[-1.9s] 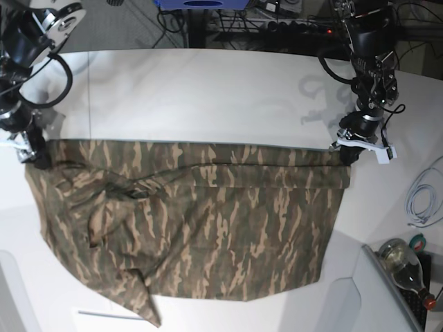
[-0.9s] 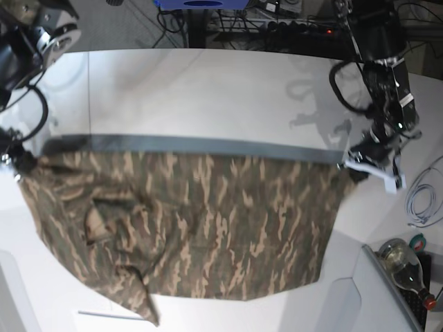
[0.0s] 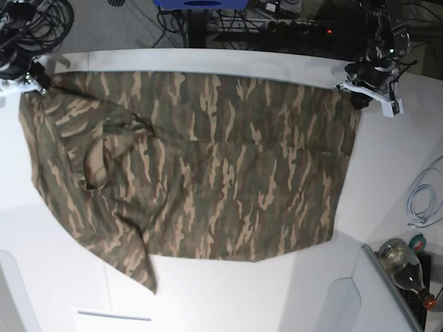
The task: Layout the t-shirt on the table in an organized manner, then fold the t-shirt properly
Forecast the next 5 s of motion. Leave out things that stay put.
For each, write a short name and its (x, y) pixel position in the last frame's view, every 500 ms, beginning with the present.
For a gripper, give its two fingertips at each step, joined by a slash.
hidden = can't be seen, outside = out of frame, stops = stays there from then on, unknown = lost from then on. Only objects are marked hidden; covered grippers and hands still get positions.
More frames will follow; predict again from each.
camouflage t-shirt: (190, 169) (194, 159) (195, 155) (195, 155) (195, 154) (195, 154) (195, 154) (197, 154) (202, 152) stops
robot's left gripper: (358, 106)/(357, 107) (367, 91)/(366, 91) (368, 90)/(367, 90) (425, 96)/(401, 110) (354, 155)/(354, 155) (339, 141)/(339, 141) (340, 141)/(340, 141) (341, 143)/(341, 143) (346, 149)/(345, 149) (373, 145)/(373, 145) (380, 140)/(380, 140)
robot's right gripper: (40, 93)/(39, 92) (41, 88)/(41, 87) (44, 86)/(37, 78) (14, 121)/(1, 107) (53, 216)/(37, 208) (61, 202)/(55, 199) (46, 201)/(45, 201) (56, 194)/(55, 193) (72, 147)/(64, 145) (95, 211)/(72, 213) (82, 202)/(75, 202)

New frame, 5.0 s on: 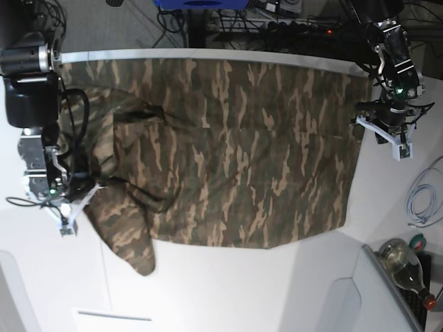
camouflage t-shirt: (204, 152) (204, 152) (204, 152) (204, 149) (204, 147) (200, 140) (198, 134) (199, 132) (199, 132) (200, 133) (201, 138)
robot's left gripper: (380, 140)/(380, 140) (380, 144)/(380, 144) (388, 188)/(358, 192) (351, 190)/(329, 192) (346, 190)/(345, 190) (334, 146)/(333, 146) (335, 116)/(331, 114) (394, 136)/(368, 134) (378, 169)/(353, 175) (353, 177)/(344, 179) (353, 213)/(352, 213)
robot's right gripper: (82, 202)/(75, 202) (80, 207)/(78, 207) (82, 202)/(81, 202) (84, 197)/(83, 197) (84, 196)/(83, 196) (91, 193)/(90, 193) (94, 193)/(92, 193) (93, 192)/(91, 193) (93, 193)/(91, 193) (93, 193)/(91, 193) (86, 194)/(85, 194)

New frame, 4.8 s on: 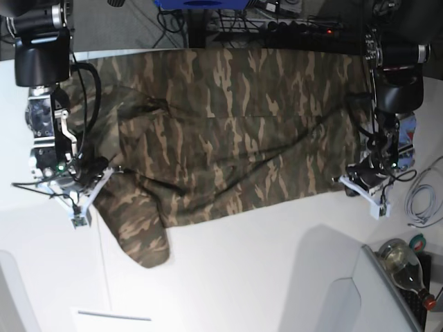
camouflage t-shirt: (201, 135) (202, 144) (204, 147) (206, 142) (206, 142) (206, 142) (204, 144) (201, 147) (200, 146) stops
robot's left gripper: (350, 190)/(348, 190) (354, 242)/(352, 242) (347, 241)/(345, 241) (341, 225)/(339, 225) (341, 226)/(340, 226) (341, 226)/(339, 226) (342, 226)/(341, 226) (343, 239)/(342, 239) (343, 242)/(341, 242) (342, 230)/(340, 230) (340, 226)/(339, 226)
robot's right gripper: (92, 194)/(91, 194) (71, 212)/(70, 212) (66, 210)/(64, 211) (95, 189)/(77, 191) (95, 219)/(74, 220) (97, 216)/(77, 217) (82, 226)/(81, 226) (65, 250)/(65, 250) (72, 255)/(70, 255) (68, 225)/(40, 222) (54, 199)/(53, 199)

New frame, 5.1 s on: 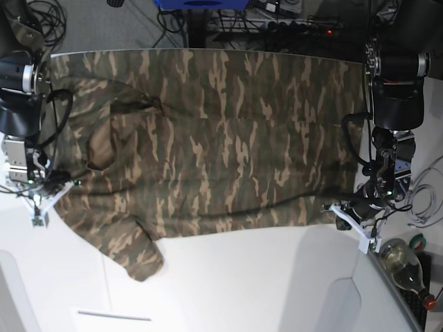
camouflage t-shirt: (199, 144) (200, 144) (201, 143) (201, 143) (202, 142) (201, 142) (200, 141) (198, 140) (197, 134) (195, 120) (195, 115)
robot's left gripper: (341, 226)/(339, 226) (341, 225)/(339, 225) (340, 226)/(338, 226) (340, 226)/(338, 226) (345, 221)/(343, 221) (347, 224)/(345, 224) (347, 229)/(345, 229) (347, 222)/(345, 222) (361, 203)/(360, 203) (369, 173)/(368, 172) (368, 156)/(366, 156)
robot's right gripper: (54, 198)/(53, 198) (58, 203)/(57, 203) (74, 163)/(71, 163) (75, 216)/(53, 215) (87, 208)/(67, 205) (72, 217)/(72, 217) (76, 253)/(75, 253) (72, 226)/(72, 226) (55, 218)/(55, 218) (43, 177)/(43, 177) (44, 136)/(44, 136)

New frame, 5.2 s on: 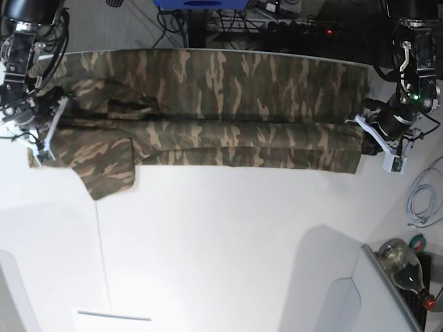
robot's left gripper: (368, 153)/(366, 152) (365, 136)/(364, 136) (366, 130)/(364, 130) (428, 140)/(400, 146) outside/(419, 114) (437, 105)/(411, 110) (429, 127)/(403, 131) (419, 122)/(396, 124) (384, 117)/(384, 117) (375, 124)/(355, 125) (372, 114)/(353, 114)
robot's right gripper: (48, 130)/(47, 130) (48, 122)/(48, 122) (51, 120)/(37, 125) (104, 195)/(82, 204) (104, 194)/(98, 195) (90, 173)/(89, 174) (114, 95)/(113, 96) (120, 80)/(104, 89) (110, 102)/(88, 110) (107, 100)/(86, 109) (109, 98)/(87, 106)

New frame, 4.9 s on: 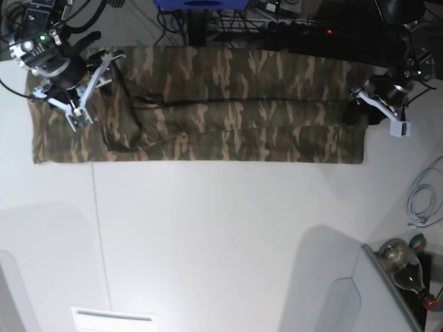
camouflage t-shirt: (199, 107) (200, 107) (200, 107) (225, 115) (210, 112) (197, 110) (188, 110) stops
robot's left gripper: (367, 122)/(347, 122) (372, 114)/(353, 115) (360, 120)/(343, 121) (372, 141)/(370, 141) (337, 143)/(334, 142) (253, 132)/(251, 131) (234, 127)/(231, 126) (237, 130)/(215, 119) (207, 122)/(182, 103) (364, 129)/(364, 129) (332, 129)/(332, 129)
robot's right gripper: (108, 99)/(86, 108) (110, 97)/(88, 106) (110, 97)/(88, 105) (109, 101)/(87, 109) (108, 103)/(86, 111) (107, 106)/(85, 114) (107, 105)/(85, 113) (107, 105)/(85, 113) (106, 105)/(85, 113) (38, 121)/(19, 114) (77, 106)/(59, 99)

